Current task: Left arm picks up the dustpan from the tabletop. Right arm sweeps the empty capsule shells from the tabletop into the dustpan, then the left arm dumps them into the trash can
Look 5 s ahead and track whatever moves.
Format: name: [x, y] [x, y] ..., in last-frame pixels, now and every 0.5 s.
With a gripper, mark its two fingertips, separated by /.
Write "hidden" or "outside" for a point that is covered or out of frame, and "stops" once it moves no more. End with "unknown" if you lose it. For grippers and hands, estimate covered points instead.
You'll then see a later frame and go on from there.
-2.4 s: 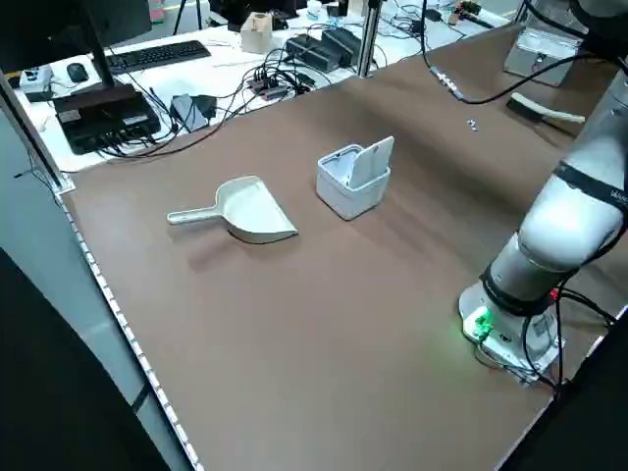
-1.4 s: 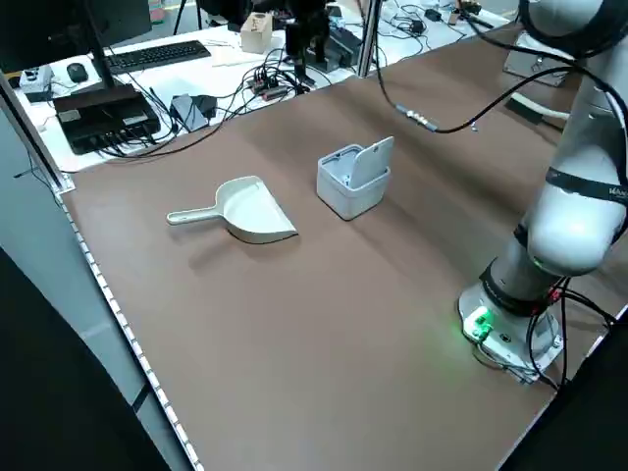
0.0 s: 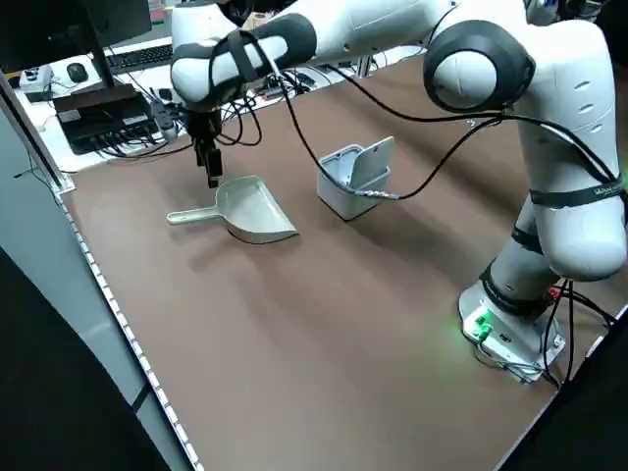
white dustpan: [243, 210] [243, 210] [243, 210] [243, 210] [244, 210] [244, 210] [243, 209] [240, 205] [238, 202] [240, 173] [273, 124]
left gripper: [213, 186]/[217, 170] [208, 204]/[212, 185] [203, 221]/[206, 201] [199, 234]/[202, 213] [200, 233]/[202, 215] [200, 232]/[201, 217] [198, 229]/[199, 215] [194, 221]/[195, 208] [189, 213]/[191, 201] [191, 180]/[194, 168] [225, 129]/[228, 117]

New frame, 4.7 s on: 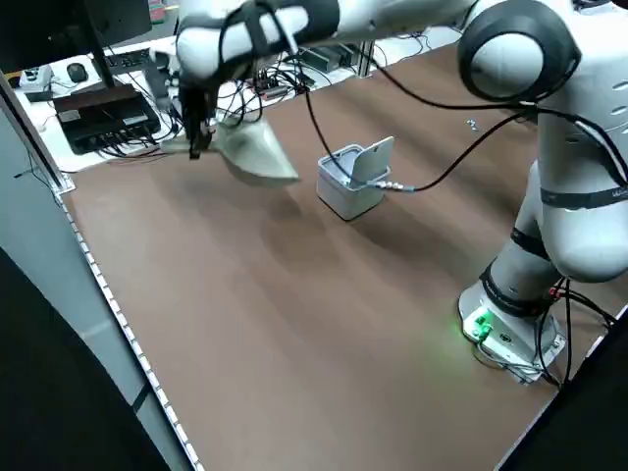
white dustpan: [243, 151] [299, 100] [348, 69] [387, 69] [427, 68] [437, 89] [446, 110] [451, 120] [455, 128] stops
white hand brush: hidden hidden [538, 109] [535, 108] [532, 106] [522, 91] [512, 76] [506, 82] [500, 91] [495, 100] [492, 107]
left gripper: [194, 157]/[197, 144] [251, 104]/[256, 93] [303, 72]/[308, 62] [346, 70]/[351, 62] [390, 69]/[394, 61] [403, 87]/[408, 79] [416, 105]/[421, 98] [423, 115]/[428, 108] [429, 124]/[434, 116] [431, 129]/[436, 121] [431, 130]/[435, 122]
right gripper: outside outside [561, 120]/[565, 112] [558, 118]/[562, 110] [554, 116]/[558, 108] [544, 100]/[548, 92] [534, 85]/[538, 77] [527, 90]/[531, 82] [520, 98]/[524, 91] [514, 106]/[518, 99] [511, 114]/[515, 106]

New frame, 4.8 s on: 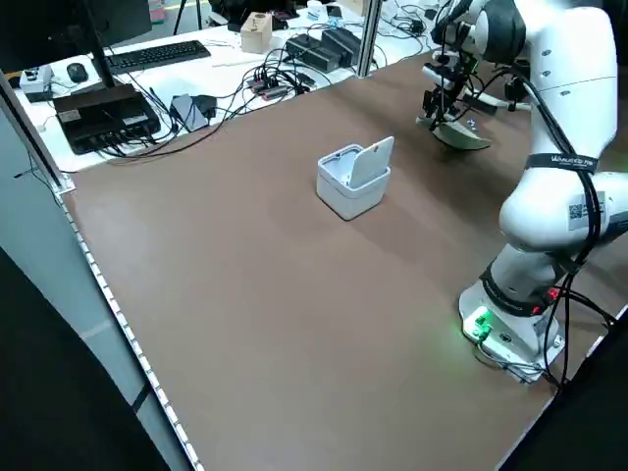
white dustpan: [457, 132] [457, 132] [456, 132] [456, 132] [456, 132] [455, 132] [455, 132] [453, 130] [449, 126] [446, 119] [445, 112]
white hand brush: [493, 104] [492, 112] [491, 121] [488, 123] [485, 124] [482, 124] [479, 124] [477, 121] [476, 116] [475, 109] [474, 100]
left gripper: [431, 130]/[436, 122] [430, 130]/[435, 122] [430, 131]/[435, 123] [430, 131]/[435, 123] [430, 130]/[434, 123] [429, 130]/[434, 122] [428, 130]/[433, 122] [427, 129]/[431, 121] [423, 126]/[428, 119] [419, 123]/[424, 115] [416, 119]/[421, 111]
right gripper: [511, 111]/[515, 103] [511, 119]/[515, 111] [511, 128]/[515, 120] [508, 132]/[511, 124] [504, 134]/[508, 126] [502, 134]/[506, 126] [500, 134]/[504, 126] [497, 130]/[501, 123] [494, 124]/[498, 116] [493, 116]/[497, 108] [494, 106]/[498, 98]

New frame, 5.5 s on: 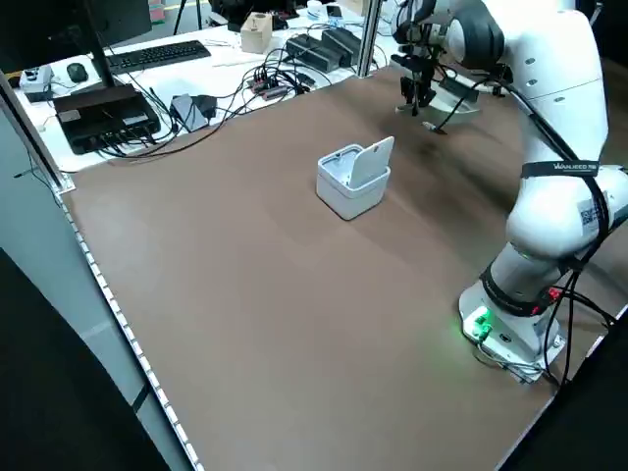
white dustpan: [444, 105] [430, 93] [414, 85] [399, 74] [386, 59] [371, 53] [355, 52] [346, 60] [338, 68] [329, 72] [321, 77]
white hand brush: [473, 91] hidden hidden hidden hidden hidden [548, 96] [544, 101] [540, 105] stops
left gripper: [413, 115]/[418, 107] [399, 103]/[404, 95] [381, 96]/[386, 87] [362, 87]/[367, 79] [344, 75]/[349, 66] [326, 73]/[330, 63] [306, 79]/[308, 68] [296, 86]/[298, 75] [286, 93]/[289, 81] [279, 95]/[281, 83] [272, 96]/[274, 84]
right gripper: [496, 95]/[499, 87] [515, 85]/[519, 77] [534, 79]/[538, 71] [549, 80]/[553, 72] [561, 84]/[565, 77] [568, 93]/[572, 85] [571, 103]/[575, 95] [566, 109]/[570, 101] [560, 115]/[564, 107] stops

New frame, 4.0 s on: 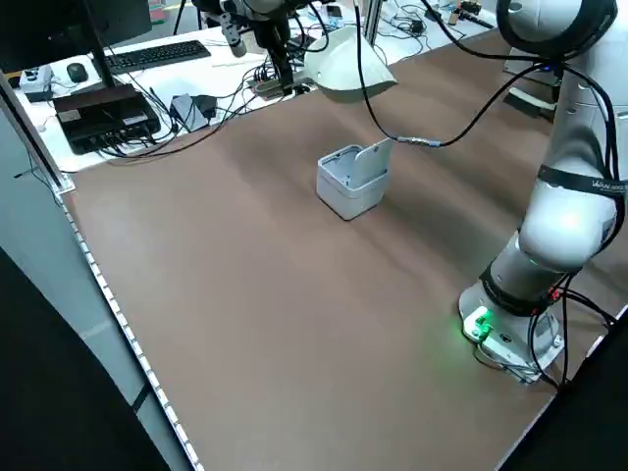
white dustpan: [338, 68] [329, 72] [321, 77] [315, 84] [314, 96] [313, 109] [318, 116] [325, 117] [328, 112] [331, 107] [328, 101]
left gripper: [286, 93]/[289, 81] [279, 95]/[281, 83] [272, 96]/[274, 84] [267, 98]/[269, 87] [266, 101]/[268, 91] [265, 105]/[268, 94] [271, 100]/[275, 91] [282, 91]/[287, 82] [288, 84]/[293, 75] [294, 77]/[299, 68] [290, 72]/[294, 63]
right gripper: [560, 115]/[564, 107] [559, 114]/[563, 106] [557, 113]/[561, 105] [556, 113]/[561, 105] [555, 115]/[562, 105] [554, 116]/[563, 104] [552, 97]/[563, 89] [549, 67]/[563, 67] outside outside outside

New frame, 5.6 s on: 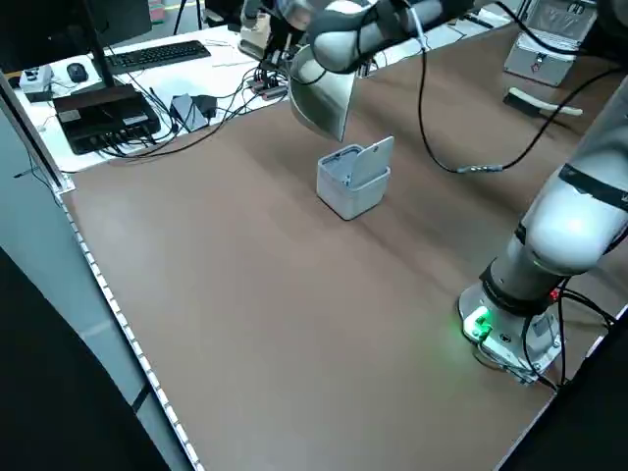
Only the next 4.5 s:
white dustpan: [316, 90] [297, 85] [279, 92] [262, 118] [256, 137] [252, 154] [248, 171] [247, 183] [246, 195] [245, 205]
left gripper: [267, 72]/[271, 62] [246, 78]/[250, 67] [228, 96]/[232, 83] [214, 129]/[217, 116] [208, 149]/[211, 136] [204, 166]/[207, 153] [201, 182]/[204, 170] [200, 195]/[203, 183] [200, 208]/[202, 195] [199, 220]/[202, 207]

